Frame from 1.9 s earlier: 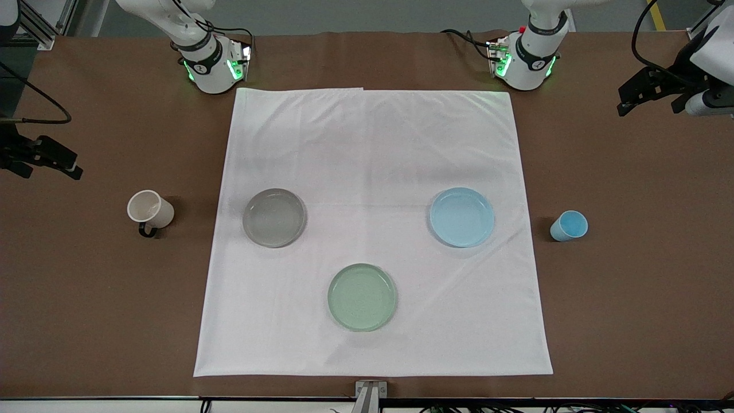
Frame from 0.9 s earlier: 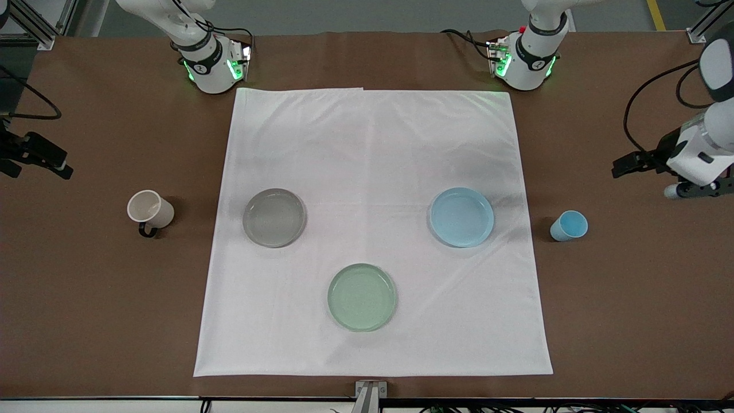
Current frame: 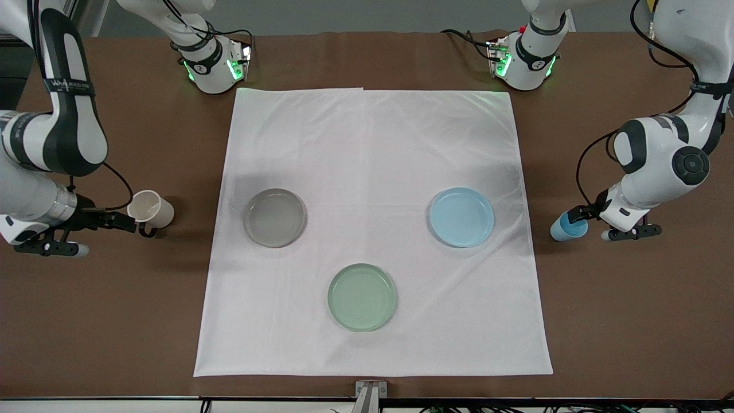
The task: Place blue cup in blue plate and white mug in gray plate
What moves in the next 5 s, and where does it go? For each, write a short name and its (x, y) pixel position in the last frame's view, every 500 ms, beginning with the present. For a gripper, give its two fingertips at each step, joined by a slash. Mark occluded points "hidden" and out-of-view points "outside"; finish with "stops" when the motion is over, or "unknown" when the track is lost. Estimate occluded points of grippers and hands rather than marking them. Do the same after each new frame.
white mug: (150, 211) (150, 211) (150, 211) (150, 211) (150, 211) (154, 208) (158, 205) (231, 194) (265, 204) (269, 209) (270, 211)
blue cup: (569, 226) (569, 226) (556, 226) (516, 218) (492, 221) (487, 219) (483, 216) stops
robot's left gripper: (571, 221)/(596, 218) (573, 223)/(583, 222) (570, 225)/(570, 225) (520, 213)/(521, 213) (500, 218)/(501, 218) (500, 220)/(501, 220) (494, 214)/(500, 212) (497, 223)/(524, 212) (503, 225)/(534, 213) (585, 219)/(623, 209) (621, 186)/(665, 177)
robot's right gripper: (97, 226)/(132, 229) (110, 231)/(141, 234) (125, 230)/(153, 233) (132, 231)/(150, 232) (137, 230)/(151, 231) (142, 231)/(148, 231) (145, 227)/(151, 227) (219, 218)/(226, 218) (259, 223)/(265, 223) (261, 231)/(268, 231) (262, 231)/(271, 232)

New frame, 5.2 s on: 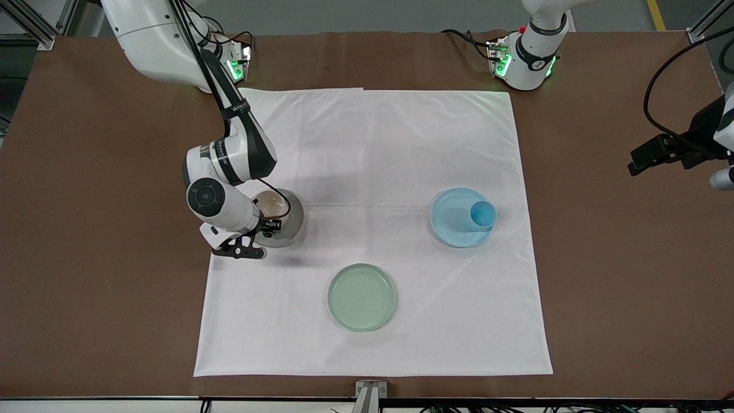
robot's left gripper: (632, 172)/(680, 166) (613, 135)/(660, 132) (607, 118)/(654, 114) stops
robot's right gripper: (257, 229)/(273, 230) (186, 178)/(222, 181) (113, 148)/(148, 150) (77, 156)/(115, 158) (37, 163)/(81, 165) (17, 172)/(65, 174) (12, 174)/(60, 176) (8, 173)/(57, 176) outside/(46, 174) (1, 169)/(51, 171) (2, 169)/(53, 172)

